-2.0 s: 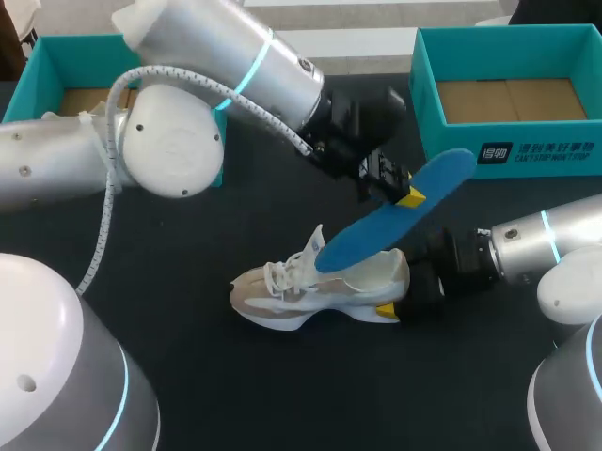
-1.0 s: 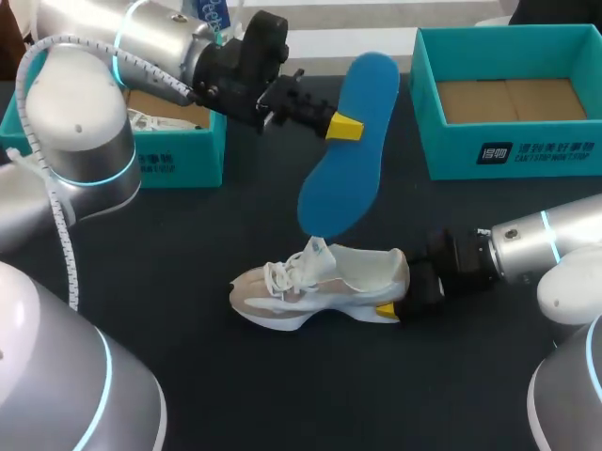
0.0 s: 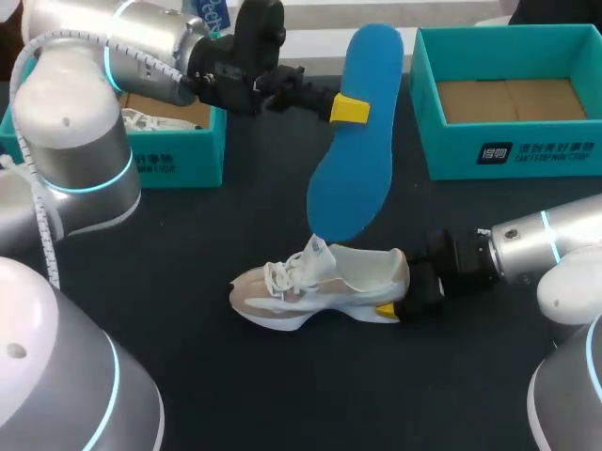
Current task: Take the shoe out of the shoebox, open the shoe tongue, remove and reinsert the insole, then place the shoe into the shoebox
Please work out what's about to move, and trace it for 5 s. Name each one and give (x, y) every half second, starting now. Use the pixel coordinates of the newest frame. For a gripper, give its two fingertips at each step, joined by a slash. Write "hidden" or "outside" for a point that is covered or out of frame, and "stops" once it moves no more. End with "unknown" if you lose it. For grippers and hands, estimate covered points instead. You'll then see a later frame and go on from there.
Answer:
blue and black insole: (358, 136) (343, 145) (340, 147) (347, 155) (350, 156) stops
robot's left gripper: (368, 114)/(368, 115) (355, 106)/(355, 106) (350, 93)/(350, 92) (355, 97)/(354, 95) (359, 100)/(359, 98) stops
robot's right gripper: (376, 314)/(376, 279) (376, 314)/(376, 279) (376, 314)/(376, 279) (376, 314)/(376, 279) (376, 314)/(376, 279) (376, 314)/(376, 279) (375, 317)/(375, 278) (379, 320)/(380, 279) (385, 315)/(386, 274) (397, 308)/(398, 267) (403, 298)/(405, 255)

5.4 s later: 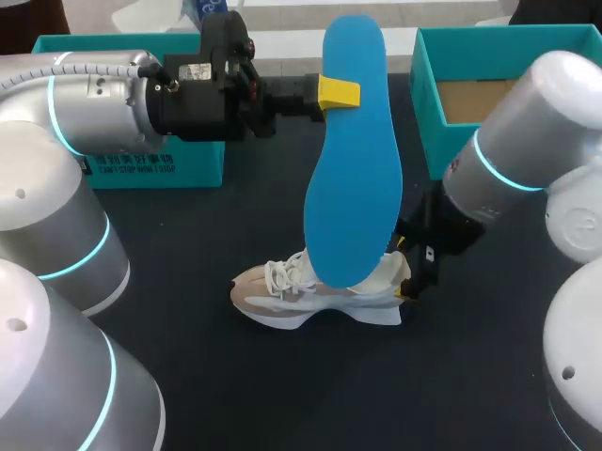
beige and white sneaker: (323, 288) (323, 288) (323, 288) (323, 288) (323, 288) (323, 288) (323, 290) (323, 270) (337, 262) (337, 246) (331, 266)
robot's right gripper: (399, 298)/(403, 255) (392, 300)/(396, 254) (389, 297)/(394, 253) (382, 287)/(388, 244) (361, 279)/(364, 238) (350, 279)/(352, 256) (352, 276)/(353, 274) (354, 269)/(355, 268) (367, 273)/(368, 272) (364, 267)/(365, 267) (353, 284)/(355, 284)

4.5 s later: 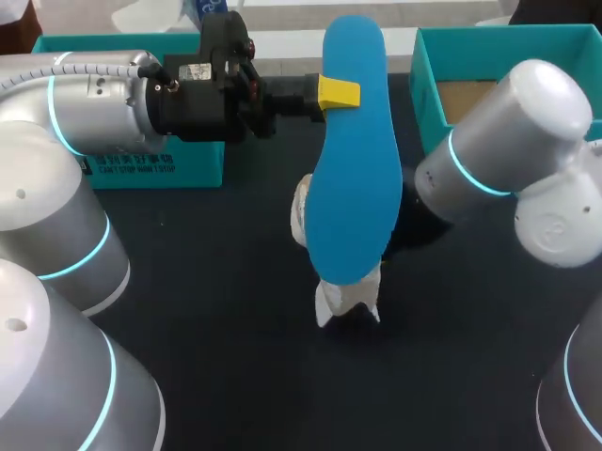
beige and white sneaker: (337, 246) (331, 266) (325, 272) stops
robot's left gripper: (360, 101)/(359, 99) (360, 101)/(359, 99) (360, 101)/(359, 99) (360, 101)/(359, 99) (360, 101)/(359, 99) (360, 101)/(359, 99) (360, 101)/(359, 99) (360, 101)/(359, 99) (360, 101)/(359, 99) (360, 101)/(359, 99) (350, 114)/(349, 114)
robot's right gripper: (364, 267)/(365, 267) (353, 284)/(355, 284) (345, 294)/(347, 294) (333, 294)/(351, 296) (327, 278)/(366, 288) (335, 277)/(374, 288) (326, 247)/(360, 265) (336, 211)/(358, 238) (376, 191)/(381, 223) (397, 180)/(401, 215) (397, 181)/(401, 216)

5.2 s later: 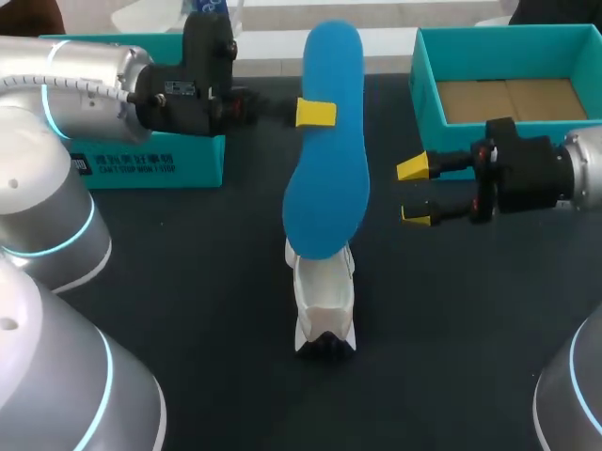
blue and black insole: (328, 145) (325, 134) (325, 127) (310, 163) (308, 188) (307, 192) (309, 209) (311, 200) (334, 207) (354, 211) (361, 206)
robot's left gripper: (336, 117)/(335, 117) (330, 126)/(330, 128) (329, 128)/(329, 131) (309, 168)/(309, 172) (303, 198)/(303, 201) (302, 201)/(302, 204) (303, 229)/(303, 231) (306, 224)/(306, 225) (329, 227)/(328, 229) (354, 232)/(354, 234) (360, 238)/(360, 240)
robot's right gripper: (397, 180)/(402, 215) (397, 180)/(402, 215) (397, 180)/(401, 215) (397, 180)/(401, 215) (397, 180)/(402, 215) (397, 180)/(402, 215) (397, 179)/(400, 215) (384, 174)/(384, 211) (362, 179)/(362, 206) (356, 185)/(356, 201) (357, 194)/(357, 196)

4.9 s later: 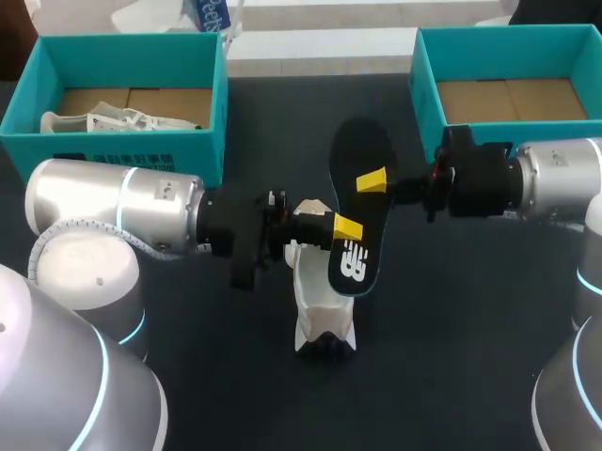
blue and black insole: (361, 204) (362, 212) (380, 217) (381, 232) (379, 244) (374, 246) (362, 241) (349, 236) (343, 233) stops
robot's left gripper: (361, 237)/(360, 239) (353, 232)/(348, 251) (305, 220)/(299, 263) (262, 219)/(252, 265) (275, 188)/(246, 234) (285, 181)/(236, 217) (296, 177)/(238, 209) (325, 170)/(263, 196) (349, 176)/(286, 196) (361, 165)/(298, 182) (365, 158)/(302, 174)
robot's right gripper: (356, 191)/(356, 196) (359, 200)/(359, 202) (377, 205)/(377, 207) (378, 216)/(378, 218) (375, 231)/(375, 233) (371, 234)/(371, 236) (357, 228)/(357, 229) (342, 224)/(342, 225) (338, 222)/(338, 223) stops

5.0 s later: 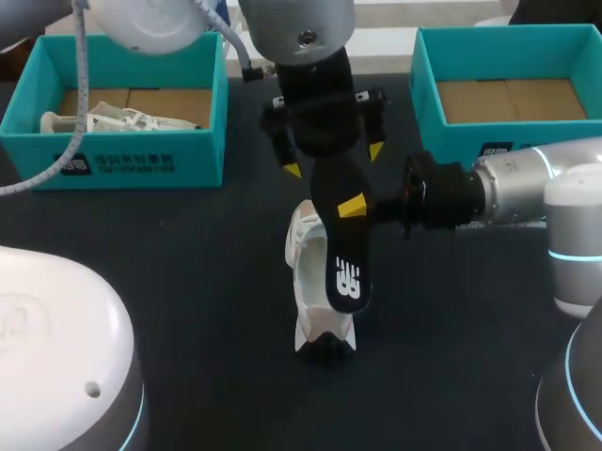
blue and black insole: (343, 228) (347, 228) (350, 227) (350, 227) (349, 225) (344, 224) (336, 228) (333, 231) (332, 233) (328, 234) (302, 234)
robot's left gripper: (365, 158)/(302, 174) (353, 150)/(292, 174) (311, 148)/(257, 179) (288, 152)/(245, 189) (281, 158)/(247, 198) (283, 159)/(265, 202) (304, 175)/(298, 207) (328, 188)/(327, 201) (348, 194)/(347, 202) (346, 201)/(346, 204) (325, 198)/(324, 201)
robot's right gripper: (338, 218)/(338, 220) (342, 217)/(342, 218) (346, 215)/(346, 217) (346, 214)/(346, 216) (345, 213)/(345, 214) (342, 210)/(342, 211) (332, 216)/(332, 217) (329, 218)/(329, 219) (327, 218)/(327, 220) (329, 217)/(328, 223) (360, 207)/(356, 240)

